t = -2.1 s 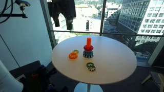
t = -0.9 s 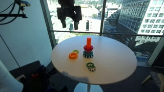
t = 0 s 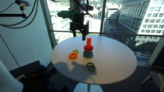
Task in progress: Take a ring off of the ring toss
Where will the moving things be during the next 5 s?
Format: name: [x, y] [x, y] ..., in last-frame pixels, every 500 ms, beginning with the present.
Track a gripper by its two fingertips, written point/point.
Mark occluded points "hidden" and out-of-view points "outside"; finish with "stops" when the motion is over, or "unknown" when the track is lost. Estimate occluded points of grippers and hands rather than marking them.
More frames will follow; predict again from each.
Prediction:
gripper: [83, 41]/[75, 37] [84, 41]/[75, 38] [84, 43]/[77, 39] [86, 45]/[80, 41] [88, 47]/[81, 43] [88, 49]/[82, 45] [89, 50]/[82, 46] [89, 50]/[83, 47] [90, 50]/[84, 47] [91, 50]/[85, 47] [91, 50]/[85, 47]

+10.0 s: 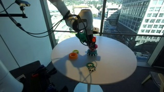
red bumpy ring: [93, 47] [93, 44] [93, 40] [92, 35] [89, 34] [84, 35] [82, 39] [81, 44] [80, 48] [80, 51] [80, 51]
gripper: [92, 50]/[88, 46] [93, 48]/[88, 44] [92, 44]/[88, 41] [92, 39]/[88, 36] [88, 36]/[84, 33] [84, 38]/[79, 34] [81, 43]/[77, 39] [80, 47]/[76, 44] [80, 51]/[76, 48] [79, 54]/[75, 50] [79, 53]/[74, 49]

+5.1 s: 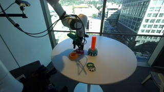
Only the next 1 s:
gripper: [79, 53]/[74, 49] [81, 49]/[76, 45] [82, 42]/[76, 39]

